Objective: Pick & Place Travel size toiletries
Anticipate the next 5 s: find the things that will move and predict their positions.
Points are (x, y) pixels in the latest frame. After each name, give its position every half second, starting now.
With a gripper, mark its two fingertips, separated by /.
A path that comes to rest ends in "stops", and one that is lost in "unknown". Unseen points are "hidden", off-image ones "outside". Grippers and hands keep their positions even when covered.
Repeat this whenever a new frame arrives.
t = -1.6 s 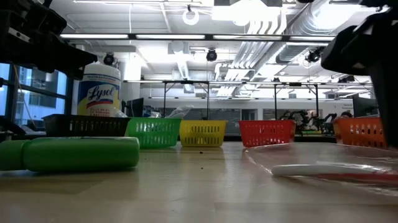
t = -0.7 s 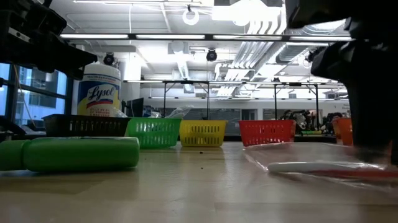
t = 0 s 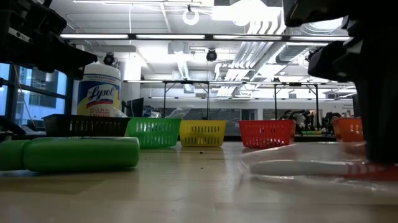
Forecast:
red and white wrapped toothbrush: (357, 168) (311, 140) (265, 113) (225, 87) (206, 69) (202, 69) (202, 71) (203, 71) (202, 64) (180, 46) (127, 67)
robot's left gripper: (93, 63)/(93, 63) (93, 63)/(93, 63) (93, 70)/(87, 66) (113, 69)/(100, 55) (142, 69)/(132, 54) (158, 53)/(147, 39) (175, 66)/(170, 57) (172, 64)/(171, 61) (174, 58)/(174, 58) (153, 36)/(152, 35) (100, 67)/(99, 66)
robot's right gripper: (378, 160)/(375, 159) (330, 87)/(330, 87) (261, 81)/(261, 81) (222, 82)/(222, 82) (204, 60)/(204, 60) (210, 67)/(210, 67) (204, 63)/(204, 63) (200, 62)/(200, 62) (200, 57)/(200, 57) outside outside

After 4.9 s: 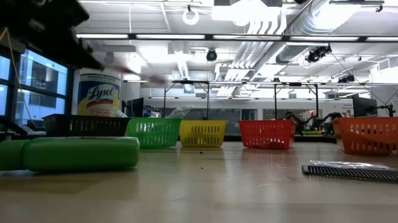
red and white wrapped toothbrush: (127, 71) (126, 51) (124, 31) (123, 11) hidden hidden hidden hidden (114, 13) (115, 14) (117, 15)
robot's left gripper: (104, 63)/(103, 63) (97, 71)/(96, 71) (109, 63)/(108, 63) (99, 16)/(98, 15) outside outside outside (86, 9)/(84, 8) (89, 27)/(88, 27) (90, 29)/(88, 28) (93, 25)/(92, 25)
robot's right gripper: outside outside outside outside (330, 14)/(329, 14) (329, 32)/(328, 32) (332, 32)/(332, 32) (331, 40)/(331, 40) (329, 43)/(329, 43) (329, 47)/(329, 48) (330, 47)/(329, 47)

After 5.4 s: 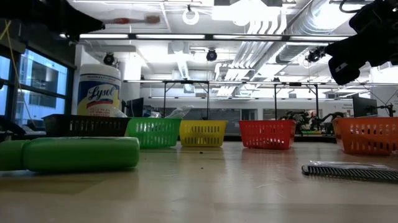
red and white wrapped toothbrush: (124, 20) (134, 55) (133, 82) (140, 102) (141, 100) (135, 104) (134, 109) (137, 115) (137, 117) stops
robot's left gripper: (104, 29)/(104, 28) (111, 49)/(111, 48) (110, 67)/(109, 67) (119, 86)/(118, 86) (119, 83)/(118, 83) (112, 76)/(111, 75) (119, 96)/(118, 96) (122, 103)/(118, 104) (118, 90)/(111, 90) (128, 16)/(126, 11) outside
robot's right gripper: (327, 49)/(327, 49) (328, 50)/(328, 50) (328, 51)/(328, 51) (328, 51)/(328, 51) (328, 51)/(328, 51) (328, 52)/(328, 52) (327, 52)/(327, 52) (328, 55)/(328, 55) stops

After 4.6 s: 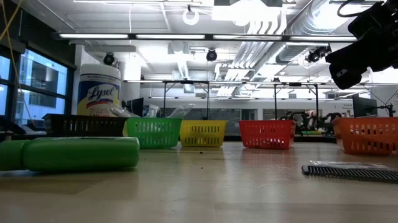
robot's left gripper: outside outside (89, 20)/(89, 20) (92, 40)/(92, 40) (90, 48)/(90, 48) (90, 61)/(90, 61) (90, 68)/(90, 68) (91, 37)/(91, 37) (92, 42)/(92, 42) stops

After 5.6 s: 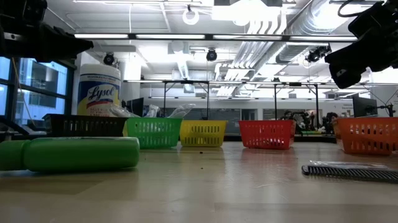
robot's right gripper: (328, 58)/(328, 58) (327, 58)/(327, 58) (327, 58)/(327, 58) (327, 58)/(327, 58) (327, 58)/(327, 58) (328, 41)/(328, 41) (324, 9)/(324, 9) (331, 12)/(331, 12) (395, 21)/(395, 21) outside/(392, 86) outside/(370, 121)

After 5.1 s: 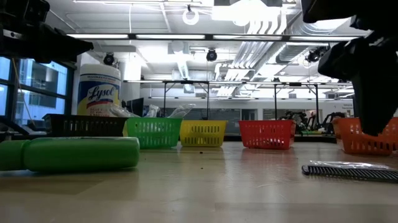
black wrapped comb: (357, 172) (357, 172) (357, 172) (356, 172) (357, 170) (350, 77) (349, 8) (348, 11) (342, 27) (340, 38) (339, 50)
robot's right gripper: outside/(372, 130) outside/(374, 126) outside/(376, 161) outside/(366, 159) (386, 164)/(383, 164) (361, 93)/(361, 93) outside outside (338, 35)/(338, 35) (337, 44)/(337, 44) (336, 54)/(335, 54)

